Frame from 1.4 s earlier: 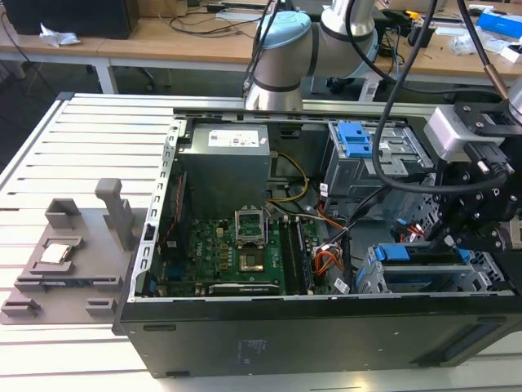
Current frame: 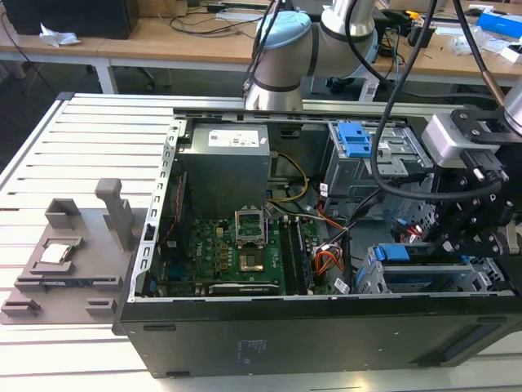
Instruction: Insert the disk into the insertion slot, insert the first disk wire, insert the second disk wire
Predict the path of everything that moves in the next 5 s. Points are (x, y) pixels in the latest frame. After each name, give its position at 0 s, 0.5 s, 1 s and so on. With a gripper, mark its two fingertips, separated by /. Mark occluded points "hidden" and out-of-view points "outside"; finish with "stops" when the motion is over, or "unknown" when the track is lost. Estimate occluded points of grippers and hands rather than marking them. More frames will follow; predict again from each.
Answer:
gripper: (434, 238)/(439, 249) (435, 236)/(441, 247) (442, 224)/(448, 234) (444, 226)/(444, 227) (427, 227)/(427, 227) (425, 227)/(425, 227) (425, 227)/(425, 227) (425, 227)/(425, 227) (420, 217)/(427, 232) (414, 208)/(420, 221) (411, 208)/(417, 222)

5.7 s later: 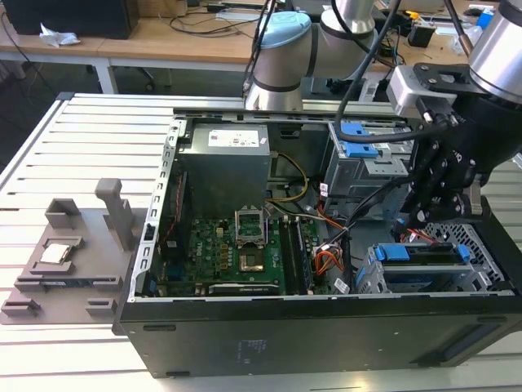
gripper: (411, 209)/(415, 222) (411, 210)/(415, 223) (403, 211)/(406, 224) (400, 213)/(403, 226) (400, 215)/(404, 228) (398, 211)/(401, 223) (399, 214)/(403, 226) (398, 216)/(400, 227) (402, 217)/(403, 228) (403, 219)/(404, 230) (403, 223)/(404, 234)

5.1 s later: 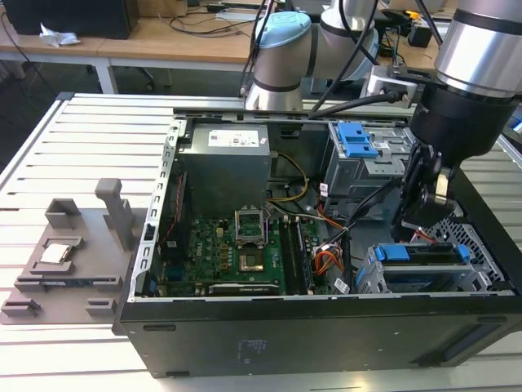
gripper: (403, 224)/(404, 234) (403, 226)/(404, 232) (404, 227)/(404, 233) (405, 225)/(406, 231) (407, 225)/(408, 231) (405, 225)/(406, 231) (405, 223)/(406, 233) (405, 225)/(406, 234) (405, 229)/(405, 238) (406, 232)/(406, 238) (406, 234)/(406, 237)

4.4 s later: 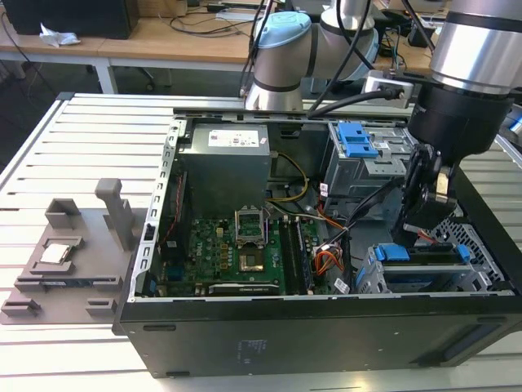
black disk wire with blue connector: hidden hidden hidden (402, 230) (407, 232) (412, 233) (418, 235) (418, 236) (419, 238) stops
gripper: (405, 231)/(406, 239) (406, 234)/(406, 237) (406, 234)/(406, 237) (411, 232)/(411, 234) (414, 232)/(415, 235) (422, 232)/(423, 235) (424, 234)/(425, 236) (425, 234)/(427, 237) (425, 236)/(427, 239) (427, 239)/(429, 242) (428, 243)/(430, 246)

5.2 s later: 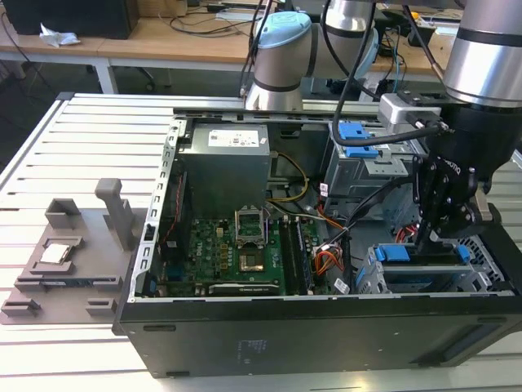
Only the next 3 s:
gripper: (428, 243)/(429, 246) (428, 237)/(434, 245) (432, 232)/(432, 232) (434, 238)/(434, 239) (426, 227)/(426, 228) (430, 221)/(430, 222) (437, 227)/(437, 227)

